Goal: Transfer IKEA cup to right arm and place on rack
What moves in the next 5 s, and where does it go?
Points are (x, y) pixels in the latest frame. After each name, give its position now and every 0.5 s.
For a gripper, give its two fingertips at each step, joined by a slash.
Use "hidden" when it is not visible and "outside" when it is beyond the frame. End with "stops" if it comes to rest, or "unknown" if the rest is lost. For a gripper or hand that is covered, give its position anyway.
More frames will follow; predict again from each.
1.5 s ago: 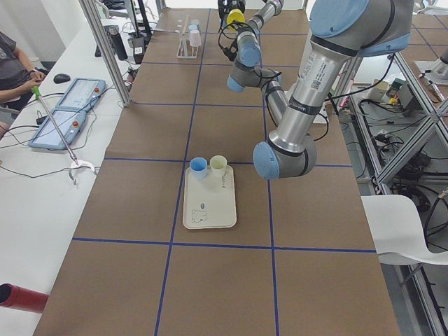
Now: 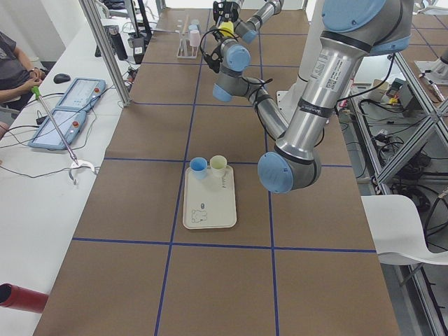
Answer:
yellow cup: (226, 30) (206, 41) (194, 32) (184, 22) (178, 16) (175, 19) (172, 21) (174, 25) (176, 27) (178, 30) (178, 33)
robot's left gripper: (227, 48)/(215, 32) (216, 68)/(205, 51) (200, 97)/(193, 78) (193, 127)/(189, 109) (193, 139)/(191, 121) (193, 140)/(191, 122) (193, 140)/(191, 122) (194, 139)/(191, 121) (194, 141)/(192, 123) (200, 156)/(198, 139) (211, 171)/(208, 154)
robot's right gripper: (226, 24)/(226, 36) (209, 38)/(208, 45) (193, 29)/(192, 31) (186, 21)/(185, 19) (178, 15)/(177, 12) (172, 18)/(171, 14) (173, 22)/(173, 17) (175, 26)/(174, 21) (177, 28)/(176, 24) (180, 31)/(179, 27) (180, 32)/(178, 26)

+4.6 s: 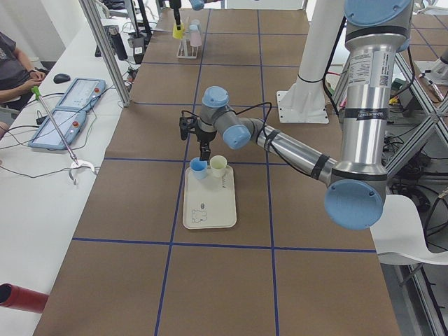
pale cream cup: (218, 166) (218, 166) (218, 166) (218, 162) (218, 143) (218, 124) hidden hidden hidden (221, 38) (223, 36)
robot's left gripper: (202, 160)/(200, 143) (214, 173)/(211, 156) (221, 176)/(219, 161) (221, 178)/(220, 168) (225, 162)/(225, 162) (222, 129)/(222, 128) (225, 89)/(225, 89) (232, 66)/(231, 66) (232, 56)/(231, 56) (227, 48)/(227, 48) (231, 40)/(230, 40)
robot's right gripper: (180, 32)/(179, 27) (179, 32)/(178, 25) (178, 30)/(177, 24) (175, 25)/(173, 20) (178, 11)/(177, 8) (190, 22)/(191, 19) (202, 29)/(204, 29) (214, 29)/(215, 37) (228, 28)/(228, 42) (236, 24)/(236, 42) (237, 22)/(237, 40)

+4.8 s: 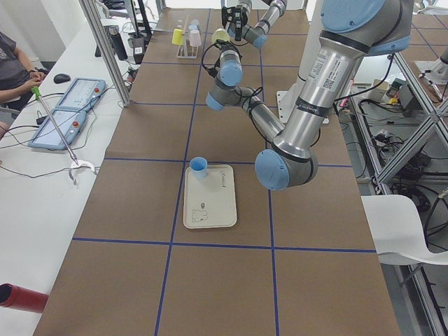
pale cream cup: (221, 38) (226, 34) (231, 32) (232, 32) (233, 32) (231, 33) (227, 34) (219, 32) (201, 24) (183, 16) (178, 15)
robot's left gripper: (228, 44)/(228, 44) (234, 38)/(234, 38) (239, 38)/(238, 37) (242, 37)/(241, 36) (242, 37)/(242, 36) (243, 37)/(242, 36) (244, 41)/(232, 33) (228, 72)/(216, 55) (208, 93)/(199, 74) (194, 110)/(187, 91) (190, 125)/(184, 106)
robot's right gripper: (236, 22)/(236, 40) (237, 22)/(237, 40) (237, 21)/(237, 40) (236, 23)/(236, 40) (235, 23)/(235, 40) (236, 24)/(236, 39) (235, 23)/(235, 37) (220, 30)/(219, 41) (194, 26)/(194, 31) (182, 16)/(182, 15) (172, 8)/(171, 3)

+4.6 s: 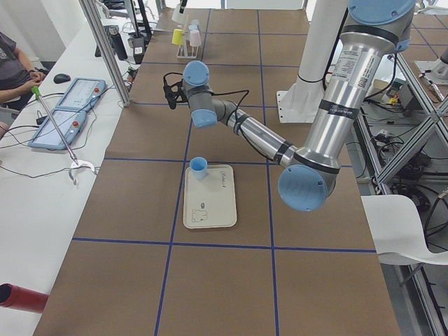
pale cream cup: (179, 14) (178, 15) (176, 17) (174, 18) (175, 19) (177, 21) (178, 24) (179, 27) stops
robot's left gripper: (193, 113)/(186, 95) (190, 126)/(184, 107) (190, 129)/(184, 110) (190, 128)/(184, 109) (190, 128)/(184, 109) (190, 128)/(184, 109) (191, 128)/(184, 109) (191, 129)/(184, 110) (191, 140)/(185, 121) (197, 165)/(193, 148) (203, 179)/(199, 164)
robot's right gripper: (181, 15)/(180, 12) (171, 8)/(170, 4) (173, 15)/(172, 10) (175, 19)/(174, 14) (176, 21)/(175, 16) (178, 23)/(177, 18) (180, 26)/(179, 21) (181, 28)/(180, 24) (180, 28)/(178, 22) (178, 23)/(177, 18) (180, 22)/(178, 17)

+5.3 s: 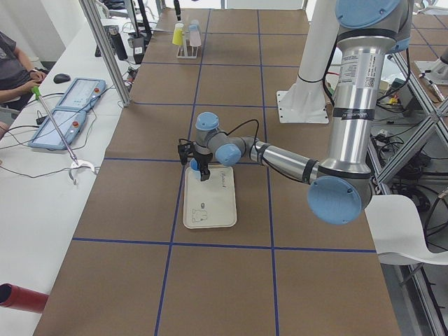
light blue cup: (199, 167) (201, 161) (200, 123) (204, 88) (213, 60) (221, 38) (226, 34) (231, 31) (235, 28) stops
robot's left gripper: (203, 181)/(199, 168) (203, 167)/(203, 166) (201, 128)/(201, 127) (212, 86)/(212, 86) (226, 59)/(226, 59) (225, 41)/(224, 41) (227, 42)/(226, 41) (237, 39)/(236, 38) (242, 35)/(242, 34) stops
robot's right gripper: (180, 22)/(179, 18) (180, 21)/(178, 17) (185, 22)/(186, 19) (196, 24)/(199, 25) (208, 25)/(211, 34) (222, 23)/(223, 39) (229, 20)/(230, 38) (233, 17)/(233, 36) (234, 17)/(234, 36) stops

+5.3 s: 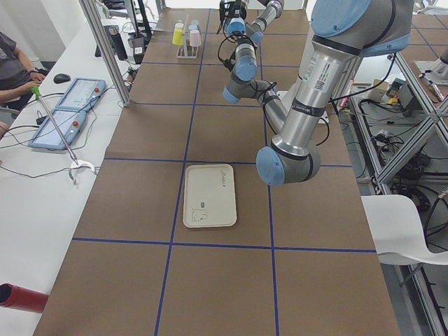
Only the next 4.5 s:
light blue cup: (236, 27) (237, 27) (220, 26) (201, 24) (187, 19) (180, 10) (177, 9) (175, 12) stops
robot's left gripper: (243, 34)/(243, 34) (245, 35)/(241, 33) (239, 46)/(225, 33) (223, 75)/(213, 57) (196, 118)/(192, 98) (179, 153)/(181, 132) (172, 185)/(179, 166) (174, 191)/(181, 173) stops
robot's right gripper: (237, 19)/(236, 34) (237, 19)/(236, 33) (230, 17)/(230, 31) (203, 18)/(203, 28) (184, 14)/(186, 18) (179, 8)/(180, 6) (176, 7)/(176, 3) (176, 12)/(176, 8) stops

